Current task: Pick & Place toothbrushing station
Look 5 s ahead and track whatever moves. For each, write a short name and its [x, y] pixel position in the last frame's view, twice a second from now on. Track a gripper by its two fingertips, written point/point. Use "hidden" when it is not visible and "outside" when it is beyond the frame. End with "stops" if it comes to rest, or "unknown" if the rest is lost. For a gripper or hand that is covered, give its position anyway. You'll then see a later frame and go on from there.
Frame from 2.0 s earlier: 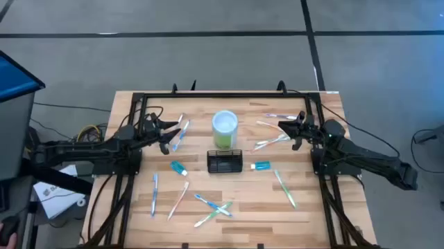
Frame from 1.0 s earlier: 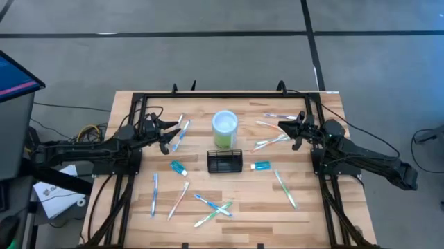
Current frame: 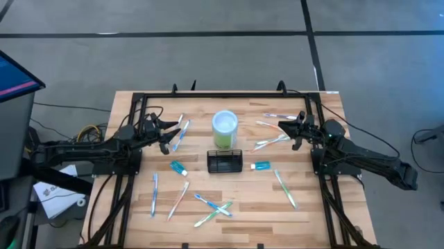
robot's right gripper: [278, 124]/[278, 122] [279, 123]/[279, 121] [279, 117]/[280, 115] [278, 113]/[279, 112] [272, 114]/[274, 111] [270, 118]/[274, 111] [272, 116]/[274, 111] [271, 117]/[275, 111] [270, 118]/[273, 113] [270, 115]/[270, 114] [270, 112]/[270, 112]

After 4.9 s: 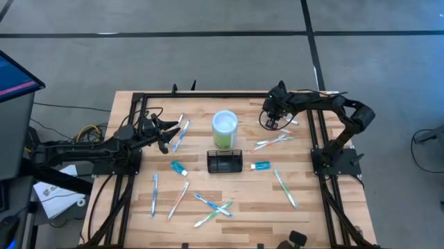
purple toothbrush: [283, 118] [274, 111] [258, 110] [246, 116] [239, 124] [233, 131] [230, 134] [229, 134] [229, 134] [228, 136] [217, 139]
robot's left gripper: [179, 123]/[181, 128] [179, 123]/[181, 128] [179, 123]/[180, 128] [181, 123]/[182, 129] [195, 125]/[196, 131] [214, 127]/[214, 135] [223, 130]/[223, 137] [231, 128]/[231, 137] [230, 130]/[230, 133] [230, 133]/[230, 134] [217, 136]/[217, 136]
robot's right gripper: [271, 114]/[271, 114] [263, 104]/[263, 104] [251, 102]/[251, 102] [241, 111]/[241, 111] [237, 120]/[237, 120] [234, 128]/[234, 128] [229, 129]/[229, 129] [227, 130]/[227, 130] [227, 130]/[227, 130] [227, 130]/[227, 130] [228, 126]/[228, 126]

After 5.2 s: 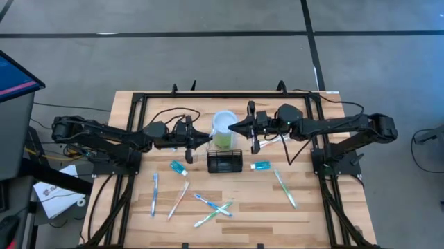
purple toothbrush: [210, 141] [212, 145] [214, 147] [213, 149] [213, 149] stops
robot's left gripper: [212, 136]/[212, 137] [216, 141]/[216, 141] [218, 143]/[218, 144] [213, 144]/[213, 144] [216, 145]/[216, 146] [217, 147]/[217, 148] [215, 148]/[215, 149] [215, 147]/[215, 150] [214, 145]/[216, 150] [209, 142]/[211, 148] [194, 130]/[197, 135]

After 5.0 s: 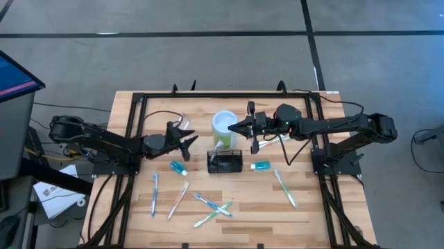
purple toothbrush: [175, 129] [175, 129] [175, 129] [175, 129] [175, 129] [175, 129] [177, 129] [181, 129] [187, 126] [193, 122] [199, 121]
robot's left gripper: [194, 130]/[197, 135] [184, 123]/[188, 126] [174, 124]/[179, 127] [172, 128]/[176, 131] [172, 131]/[176, 133] [170, 134]/[173, 136] [172, 136]/[172, 136] [176, 133]/[176, 133] [180, 128]/[180, 128] [184, 121]/[184, 121] [189, 128]/[189, 128]

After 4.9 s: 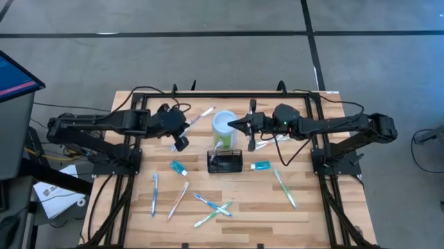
purple toothbrush: [198, 118] [203, 130] [201, 135] [201, 136] [201, 137] [201, 138] [201, 139] [198, 139] [195, 139] [196, 144] [203, 148]
robot's left gripper: [188, 125]/[188, 125] [191, 135]/[191, 135] [191, 138]/[191, 138] [191, 141]/[191, 141] [191, 141]/[191, 142] [192, 141]/[192, 141] [192, 141]/[192, 141] [190, 137]/[191, 138] [185, 129]/[186, 131] stops
robot's right gripper: [228, 124]/[228, 124] [217, 127]/[217, 127] [210, 133]/[209, 127] [208, 139]/[206, 129] [205, 141]/[203, 133] [202, 138]/[201, 133] [202, 136]/[202, 136] [204, 136]/[204, 136] [205, 137]/[205, 136] [208, 144]/[208, 143] [213, 148]/[213, 147]

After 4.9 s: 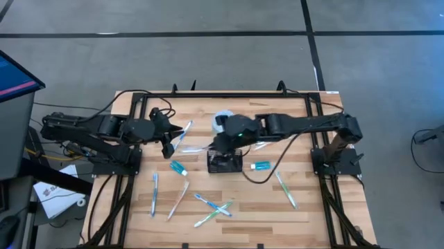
purple toothbrush: [200, 149] [215, 143] [226, 139] [231, 138] [230, 142] [228, 147] [226, 151] [226, 152] [227, 154] [227, 155] [228, 158]
robot's right gripper: [210, 148]/[210, 147] [223, 144]/[223, 143] [233, 140]/[233, 140] [239, 138]/[239, 138] [232, 147]/[232, 146] [230, 151]/[230, 151] [228, 154]/[228, 154] [228, 156]/[228, 155] [228, 160]/[228, 158] stops

